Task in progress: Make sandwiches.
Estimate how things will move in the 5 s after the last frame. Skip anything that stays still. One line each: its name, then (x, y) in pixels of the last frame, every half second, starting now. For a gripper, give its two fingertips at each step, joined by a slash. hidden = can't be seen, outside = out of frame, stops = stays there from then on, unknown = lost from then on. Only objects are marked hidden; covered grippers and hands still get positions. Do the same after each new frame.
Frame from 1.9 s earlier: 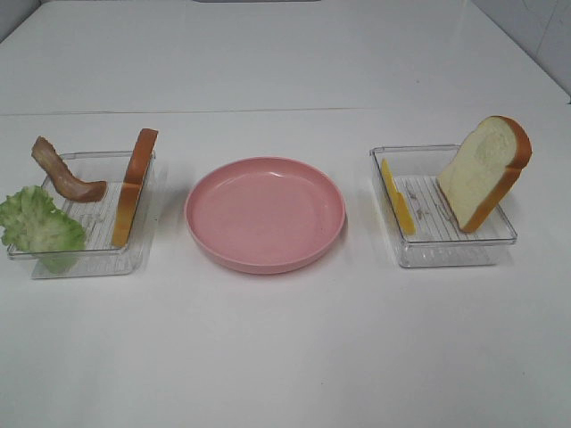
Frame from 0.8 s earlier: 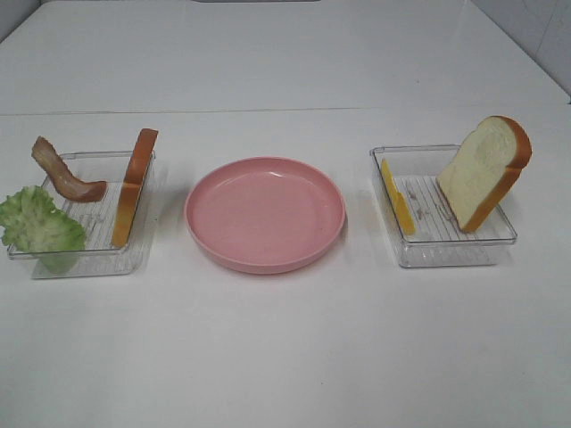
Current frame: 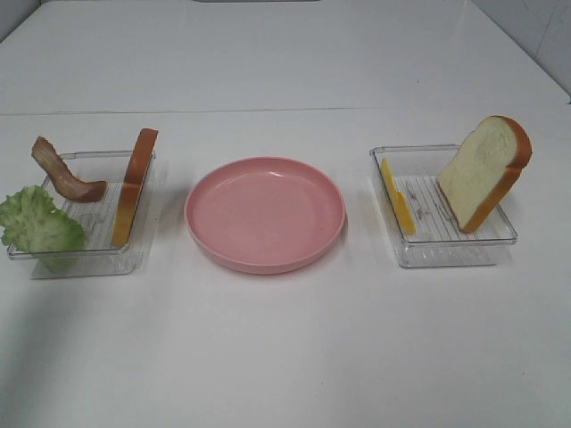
white bread slice: (133, 188) (133, 188) (133, 188) (133, 188) (123, 189) (110, 102) (184, 103) (266, 130) (269, 152) (272, 175) (276, 192)
left gripper: outside (20, 112)/(124, 100) (76, 157)/(165, 148) (87, 180)/(164, 176) (106, 178)/(136, 182) (90, 88)/(117, 93) (163, 99)/(186, 95) (246, 138)/(263, 124) (249, 160)/(266, 147) (253, 182)/(269, 170) (256, 197)/(272, 186)

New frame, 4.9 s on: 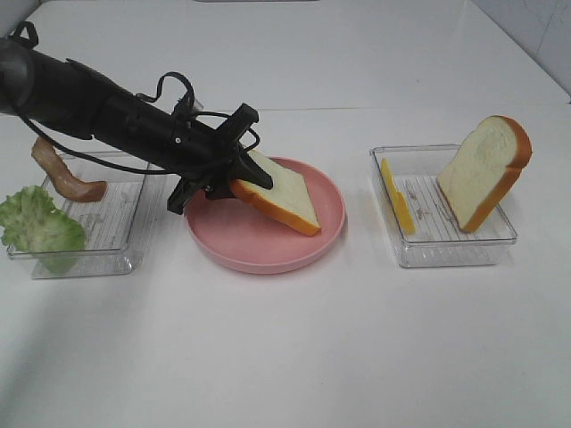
white bread slice: (276, 192) (278, 197) (269, 205) (266, 207) (262, 210) stops
left gripper: (255, 196)/(271, 185) (257, 201)/(275, 188) (237, 221)/(290, 178) (222, 217)/(275, 183) (167, 169)/(230, 148) (88, 146)/(143, 134) (0, 176)/(24, 168) (0, 201)/(35, 194) (0, 227)/(47, 221) (11, 225)/(38, 223) (23, 218)/(30, 218)

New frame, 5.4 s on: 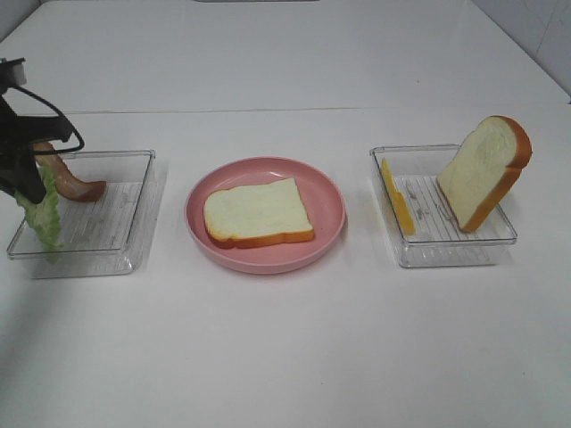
green lettuce leaf: (40, 206) (86, 137) (217, 131) (273, 157) (281, 178) (276, 192) (276, 198) (270, 207) (266, 210) stops
left gripper: (34, 202)/(41, 202) (73, 123)/(80, 118) (204, 118)/(210, 110) (261, 145)/(267, 139) (270, 167)/(275, 161) (264, 182)/(270, 176) (258, 191)/(264, 185) (248, 196)/(261, 186) (237, 193)/(264, 178) (162, 144)/(204, 134) (71, 92)/(128, 86)

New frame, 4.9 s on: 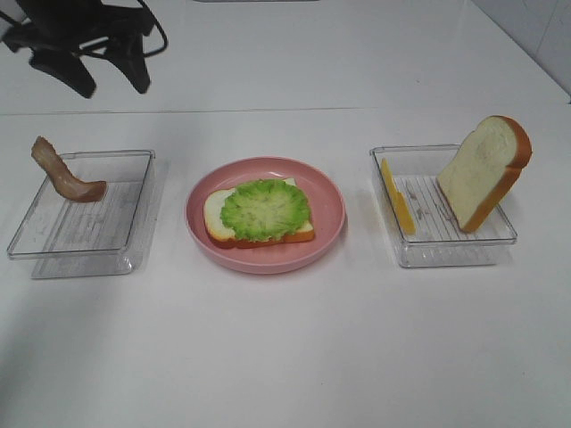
bacon strip: (64, 176) (64, 176) (64, 176) (65, 176) (65, 176) (65, 168) (68, 132) (129, 143) (216, 175) (276, 185) (317, 176)
left gripper: (90, 96)/(144, 92) (21, 84)/(85, 75) (0, 110)/(49, 103) (13, 131)/(47, 126) (27, 153)/(46, 150) (36, 160)/(44, 158) (48, 114)/(56, 111) (116, 117)/(124, 115) (201, 149)/(209, 146) (261, 161)/(269, 158) (301, 155)/(309, 151)

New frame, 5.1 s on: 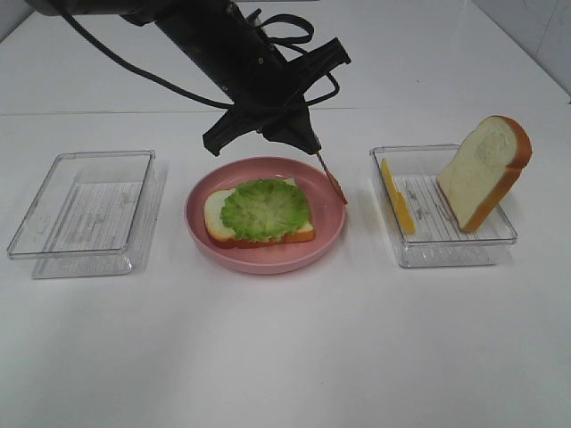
bacon strip: (327, 173) (301, 186) (325, 171) (285, 190) (278, 191) (270, 199) (262, 210) stops
left gripper: (312, 153)/(319, 149) (297, 167)/(304, 163) (312, 154)/(319, 150) (255, 188)/(262, 186) (243, 192)/(250, 190) (235, 204)/(242, 203) (227, 220)/(234, 219) (203, 183)/(228, 185) (176, 138)/(222, 143) (155, 102)/(217, 110) outside

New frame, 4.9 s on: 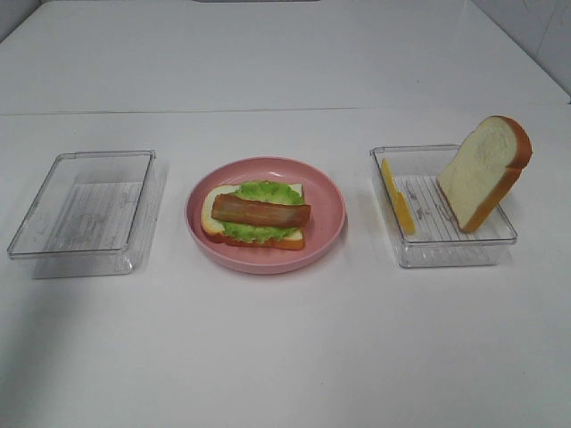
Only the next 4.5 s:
right gripper: outside outside outside outside outside outside outside (464, 77)/(511, 112) (424, 105)/(477, 128) (384, 140)/(439, 149)

